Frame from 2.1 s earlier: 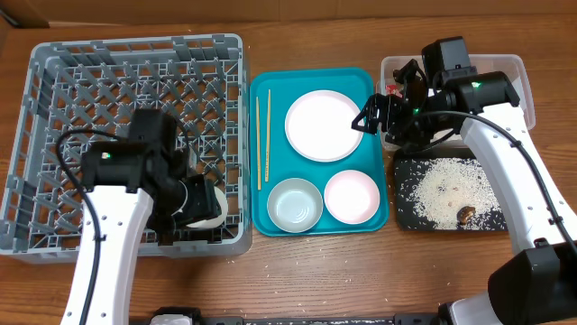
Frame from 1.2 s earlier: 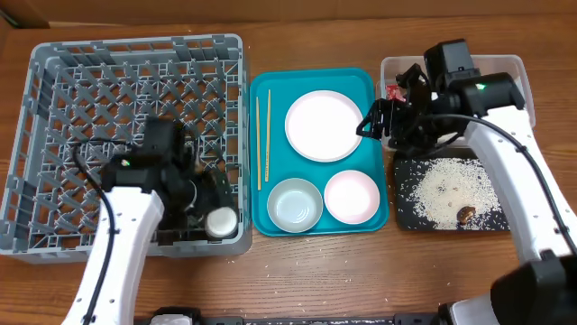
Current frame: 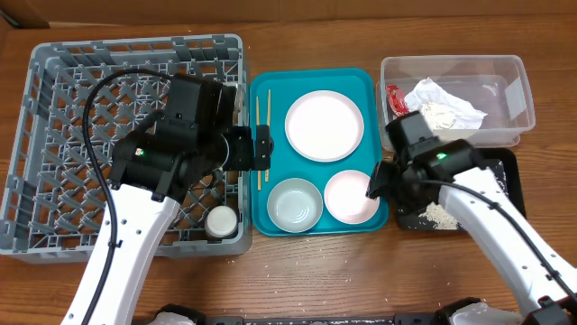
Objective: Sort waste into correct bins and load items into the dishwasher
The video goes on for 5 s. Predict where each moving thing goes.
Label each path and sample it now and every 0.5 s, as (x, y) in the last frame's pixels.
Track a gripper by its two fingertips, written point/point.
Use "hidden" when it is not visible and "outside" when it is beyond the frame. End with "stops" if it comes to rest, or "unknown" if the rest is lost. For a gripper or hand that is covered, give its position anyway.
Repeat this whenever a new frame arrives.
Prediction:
pink bowl: (352, 197) (352, 197) (352, 197) (352, 197) (352, 197) hidden (352, 197) (354, 198) (356, 200) (356, 200) (321, 170)
robot's left gripper: (223, 145)/(271, 145) (223, 131)/(271, 131) (222, 100)/(272, 102) (307, 134)/(351, 145) (338, 167)/(373, 177) (356, 193)/(384, 209) (322, 158)/(351, 168) (327, 178)/(345, 186) (330, 183)/(339, 188) (335, 187)/(335, 187) (331, 167)/(331, 167)
robot's right gripper: (369, 193)/(393, 201) (355, 182)/(372, 189) (356, 180)/(374, 188) (470, 150)/(496, 177) (518, 164)/(544, 208) stops

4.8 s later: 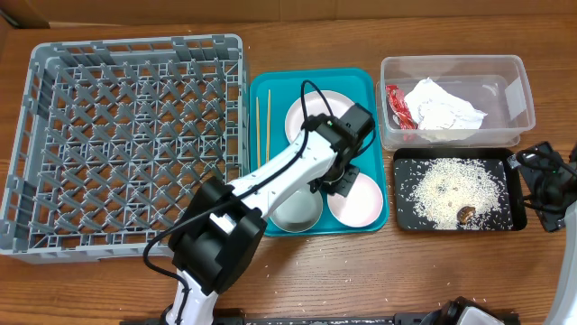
pink bowl: (355, 200) (269, 126) (182, 52) (178, 42) (189, 36) (191, 38) (193, 45) (207, 56) (218, 62) stops
robot's left gripper: (331, 188)/(331, 188) (275, 110)/(275, 110) (152, 47)/(152, 47) (173, 55)/(173, 55) (182, 37)/(183, 37) (183, 48)/(183, 48) (180, 55)/(181, 55) (193, 56)/(206, 56) (213, 60)/(245, 70) (264, 100)/(303, 109) (277, 174)/(308, 186)

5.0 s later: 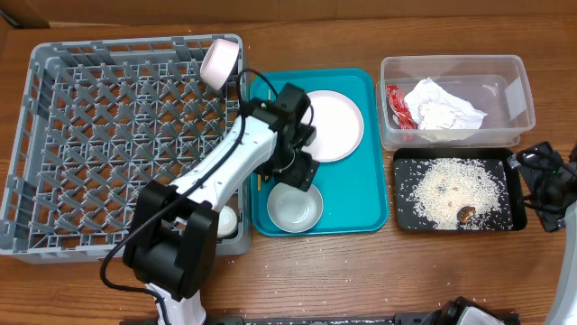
grey bowl: (295, 205) (305, 198) (305, 172) (223, 96) (198, 88) (196, 101) (197, 110) (204, 113) (216, 124) stops
robot's left gripper: (277, 174)/(308, 186) (283, 188)/(289, 191) (285, 177)/(285, 177) (182, 108)/(182, 107) (181, 106)/(181, 106) (179, 102)/(179, 102) (179, 115)/(179, 115) (185, 131)/(196, 129) (189, 121)/(223, 115) (266, 85)/(312, 89) (288, 130)/(317, 124)

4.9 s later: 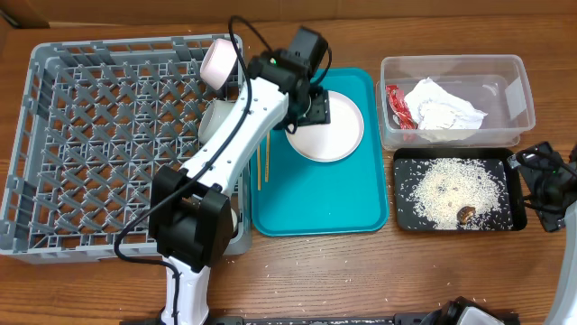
pale pink plate: (325, 125) (325, 125) (326, 126) (327, 127) (326, 128) (264, 104) (161, 64) (142, 59) (154, 75) (179, 93) (189, 94)
robot's left gripper: (291, 120)/(322, 116) (283, 145)/(305, 139) (293, 142)/(295, 141) (287, 141)/(294, 140) (290, 140)/(290, 140) (254, 64)/(254, 64) (134, 50)/(134, 50) (130, 53)/(130, 53) (132, 64)/(132, 64) (150, 70)/(196, 77) (162, 29)/(218, 33)

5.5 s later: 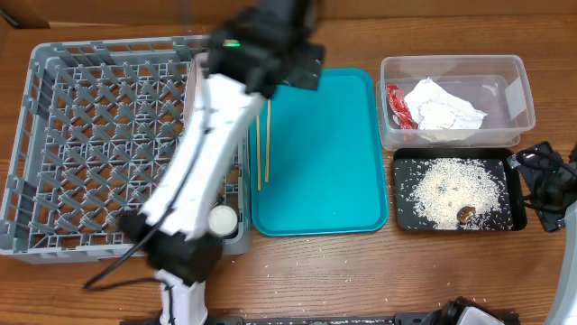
wooden chopstick: (268, 135) (268, 135) (268, 135) (268, 135) (273, 138) (264, 124) (237, 128) (206, 150) (175, 172) stops
robot's left gripper: (275, 60)/(311, 67) (288, 123)/(312, 123) (260, 115)/(284, 114) (261, 128)/(284, 127) (277, 135)/(278, 135) (275, 111)/(275, 111) (201, 117)/(202, 117) (188, 147)/(188, 147) (172, 153)/(200, 155) (211, 110)/(240, 111) (260, 138)/(286, 139)

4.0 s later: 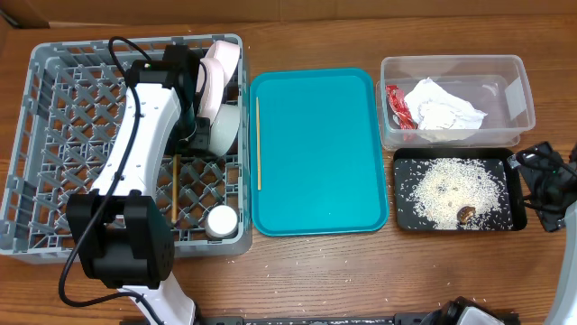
wooden chopstick: (258, 144) (258, 144) (258, 144) (258, 144) (258, 144) (258, 144) (263, 143) (276, 142) (245, 143) (214, 144) (175, 159)
robot's left gripper: (172, 153)/(200, 155) (211, 110)/(240, 111) (260, 138)/(286, 139) (253, 144)/(279, 144) (257, 140)/(282, 139) (259, 142)/(281, 141) (254, 146)/(279, 142) (274, 144)/(280, 143) (280, 153)/(280, 153) (208, 131)/(208, 131) (166, 145)/(166, 145)

